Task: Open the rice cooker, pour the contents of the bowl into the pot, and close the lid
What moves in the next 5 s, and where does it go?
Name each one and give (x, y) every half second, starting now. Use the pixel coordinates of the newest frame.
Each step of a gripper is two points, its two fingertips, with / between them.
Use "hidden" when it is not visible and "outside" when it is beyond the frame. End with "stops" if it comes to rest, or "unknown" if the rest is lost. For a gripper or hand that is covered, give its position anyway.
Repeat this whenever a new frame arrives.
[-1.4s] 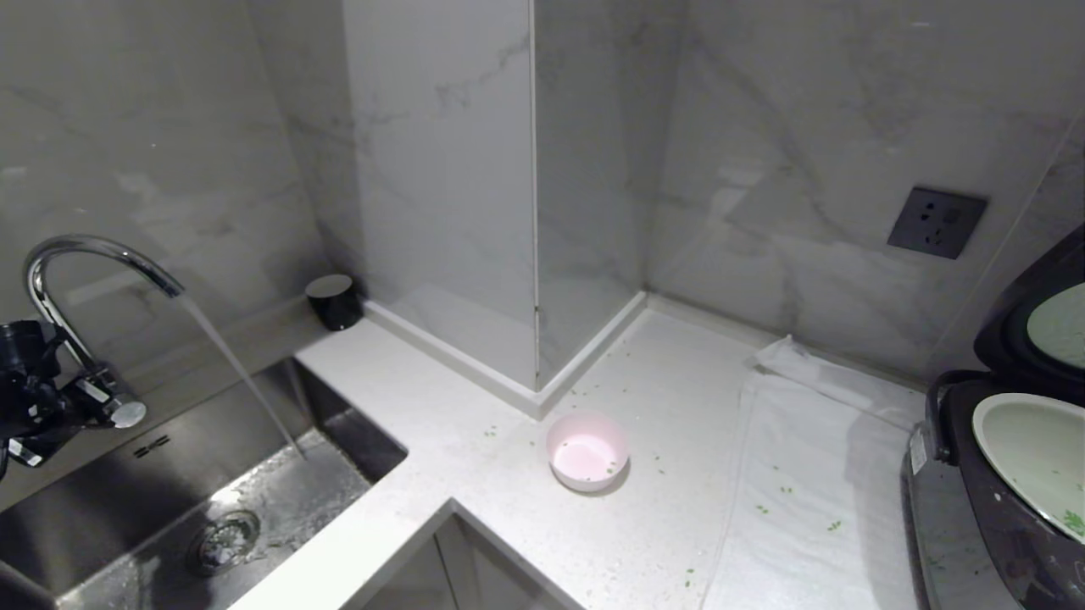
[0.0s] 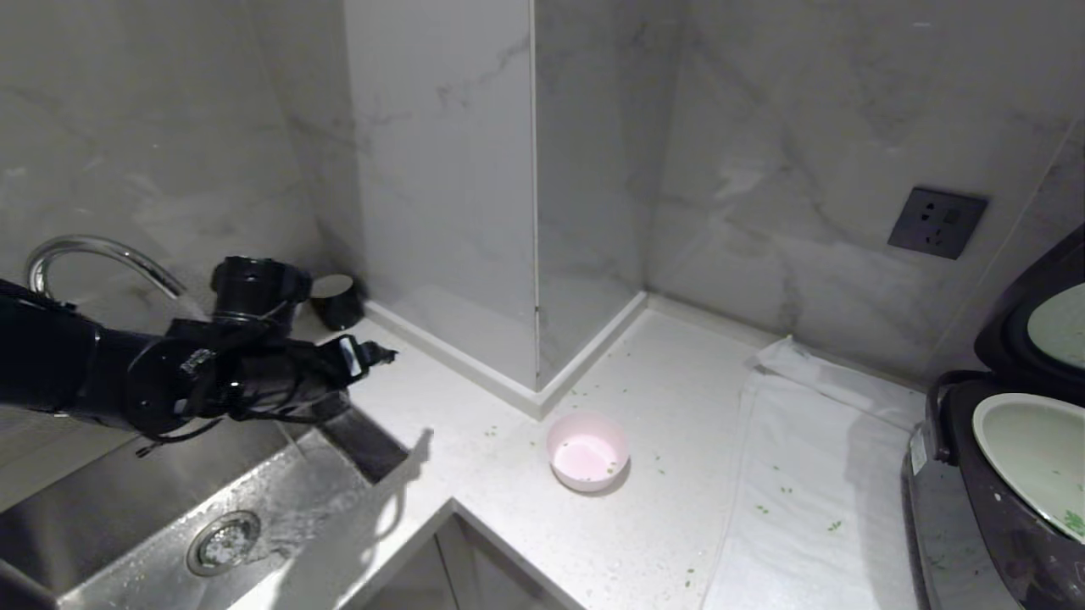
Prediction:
pink bowl: (587, 454) (587, 454) (587, 454) (587, 454) (587, 454) (587, 454) (584, 460) (561, 455) (539, 441) (530, 428) (525, 415)
robot's left gripper: (318, 394)/(389, 359) (436, 377)/(502, 356) (497, 413)/(565, 404) (508, 449)/(577, 449) (517, 453)/(584, 453) (531, 457)/(570, 457) (545, 459)/(548, 459) (526, 453)/(528, 453) (498, 440)/(501, 440) (496, 433)/(498, 433) (491, 422)/(494, 422)

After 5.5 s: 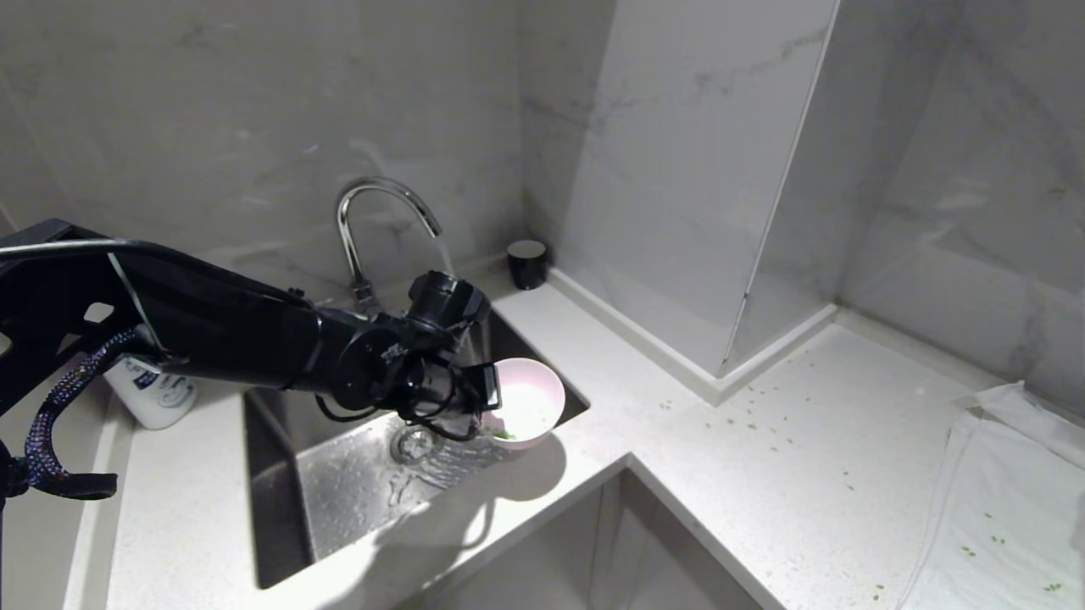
pink bowl: (519, 402) (488, 384) (456, 366) (427, 349) (431, 356) (433, 360) (434, 361) (435, 362) (435, 365) (435, 371) (436, 377)
chrome faucet handle: (368, 313) hidden hidden hidden hidden hidden hidden (329, 412) (329, 405) stops
robot's left gripper: (481, 406)/(483, 406) (457, 383)/(460, 383) (398, 369)/(400, 368) (395, 355)/(397, 354) (401, 362)/(403, 362) (406, 366)/(408, 365) (408, 362)/(409, 361) (402, 360)/(404, 360) (401, 373)/(403, 372) stops

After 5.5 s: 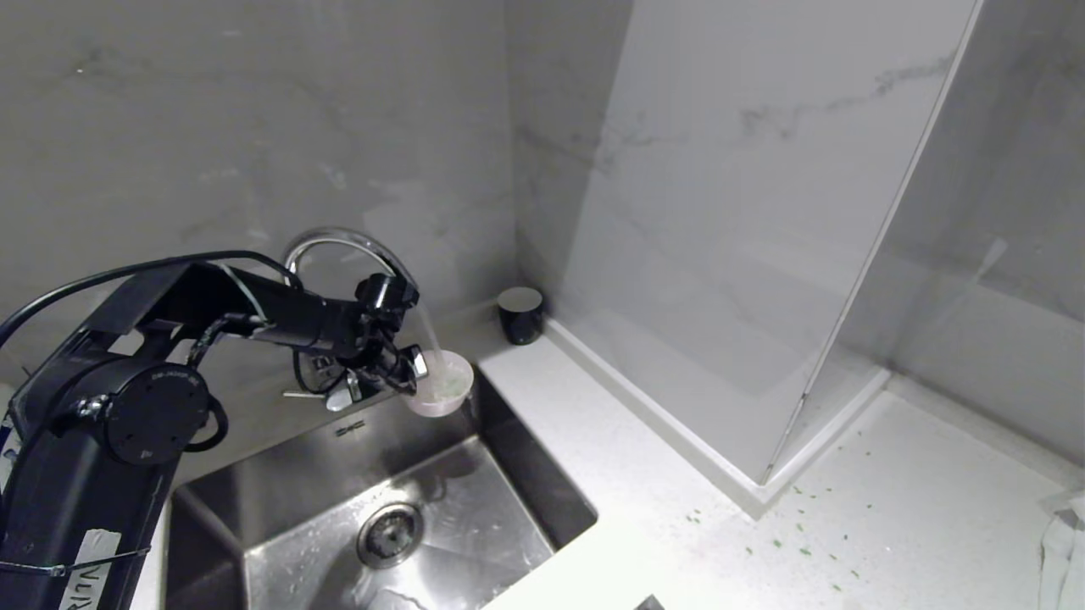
pink bowl: (437, 383) (438, 383) (439, 383) (442, 388) (454, 402) (467, 411) (476, 413) (485, 415) (495, 407) (545, 398) (617, 424)
robot's left gripper: (401, 387)/(403, 387) (406, 389)/(408, 389) (404, 387)/(406, 386) (411, 394)/(413, 393) (417, 407)/(419, 406) (438, 414)/(440, 413) (447, 417)/(449, 416) (447, 414)/(449, 414) (458, 407)/(461, 406) (512, 392)/(514, 392) (579, 413)/(581, 413)

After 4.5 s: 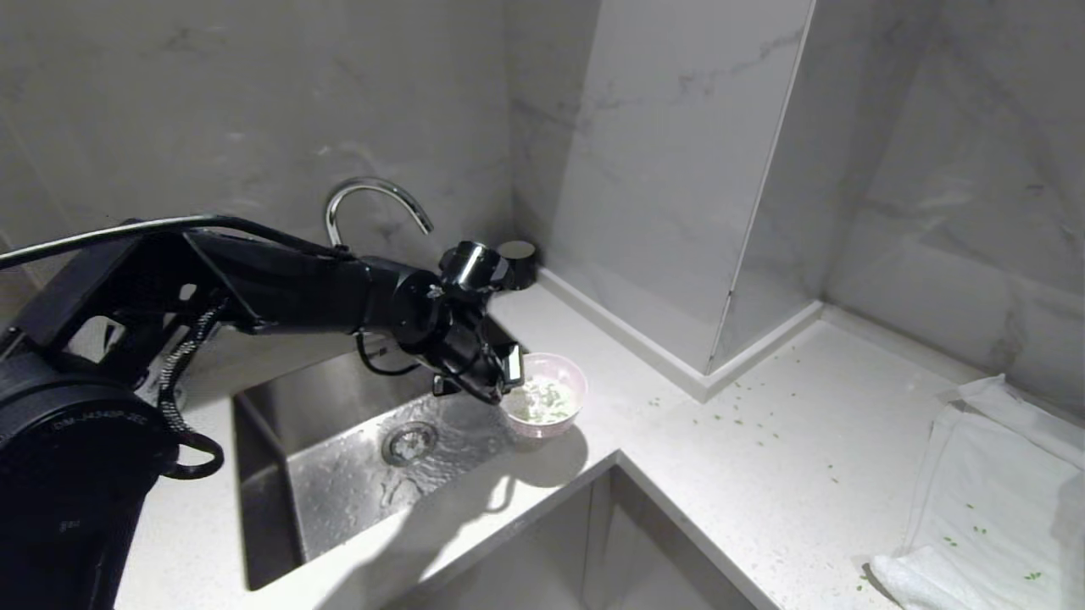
pink bowl: (541, 396) (612, 422) (651, 444) (690, 468) (697, 480) (654, 456) (615, 434) (594, 428) stops
robot's left gripper: (507, 393)/(509, 392) (576, 410)/(578, 410) (613, 434)/(615, 434) (650, 460)/(653, 460) (653, 466)/(656, 466) (612, 442)/(614, 442) (580, 426)/(582, 426) (561, 422)/(563, 422) (559, 424)/(561, 423) (550, 425)/(568, 423) (537, 423)/(583, 417)

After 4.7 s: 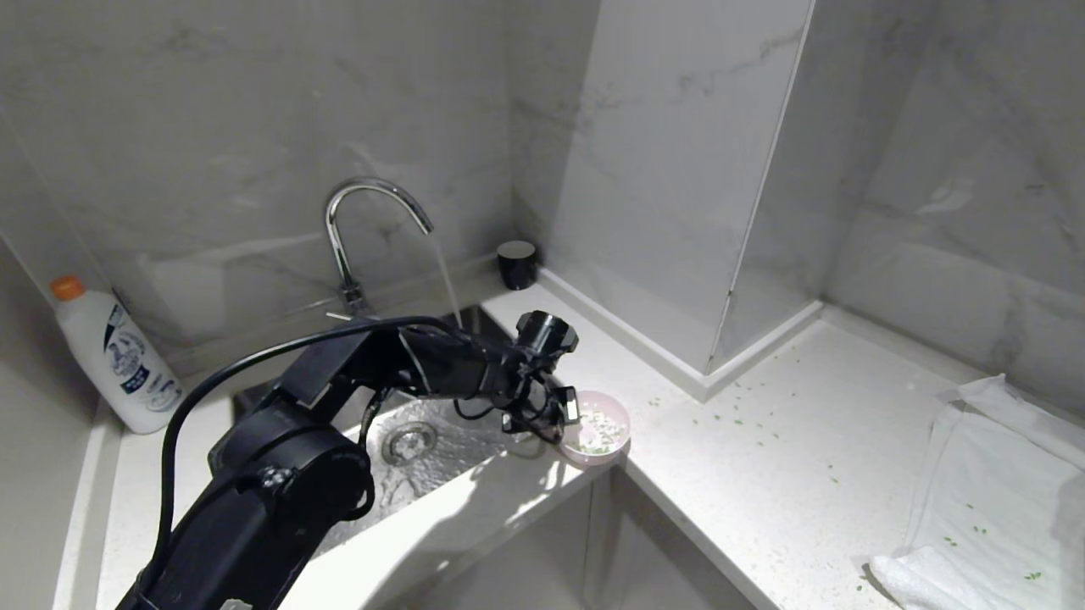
robot's left gripper: (542, 425)/(576, 420) (537, 414)/(589, 405) (518, 401)/(578, 389) (450, 389)/(487, 380) (409, 362)/(411, 362) (355, 348)/(358, 348) (334, 334)/(336, 333) (328, 325)/(329, 324) (330, 315)/(332, 314) (331, 312)/(333, 311) (328, 306)/(329, 305)

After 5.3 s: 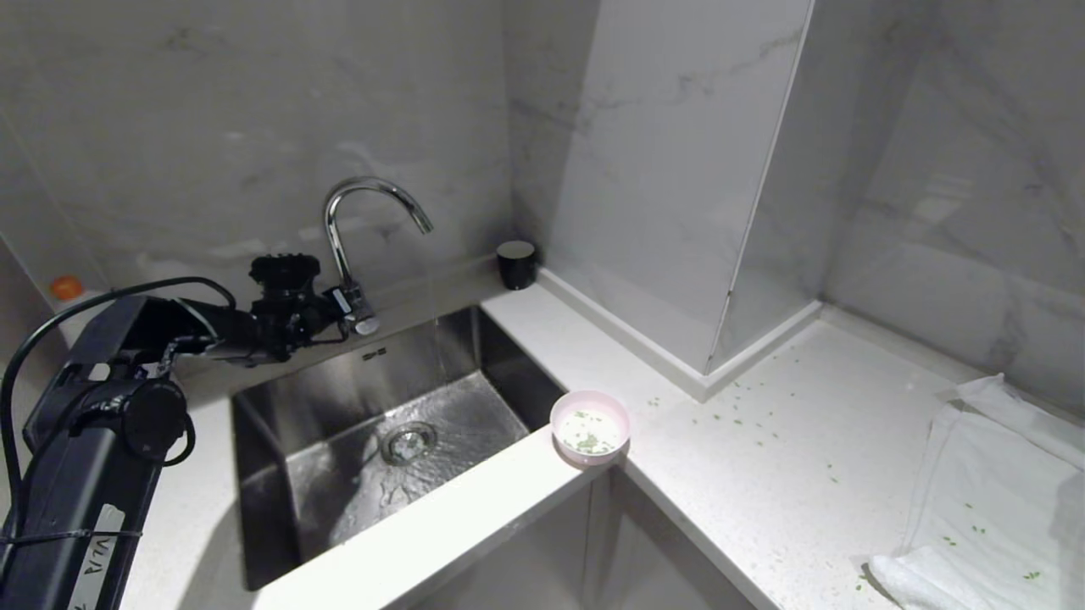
pink bowl: (590, 429) (590, 429) (590, 429) (590, 429) (590, 429) (590, 429) (590, 429) (590, 429) (590, 429) (486, 436) (307, 481)
chrome faucet handle: (358, 320) (357, 319) (356, 319) (356, 319) (356, 319) (356, 319) (356, 319) (356, 319) (356, 319) (227, 354) (3, 451)
robot's left gripper: (327, 307)/(328, 306) (316, 306)/(318, 305) (325, 290)/(327, 289) (346, 292)/(348, 291) (258, 289)/(261, 288) outside outside outside stops

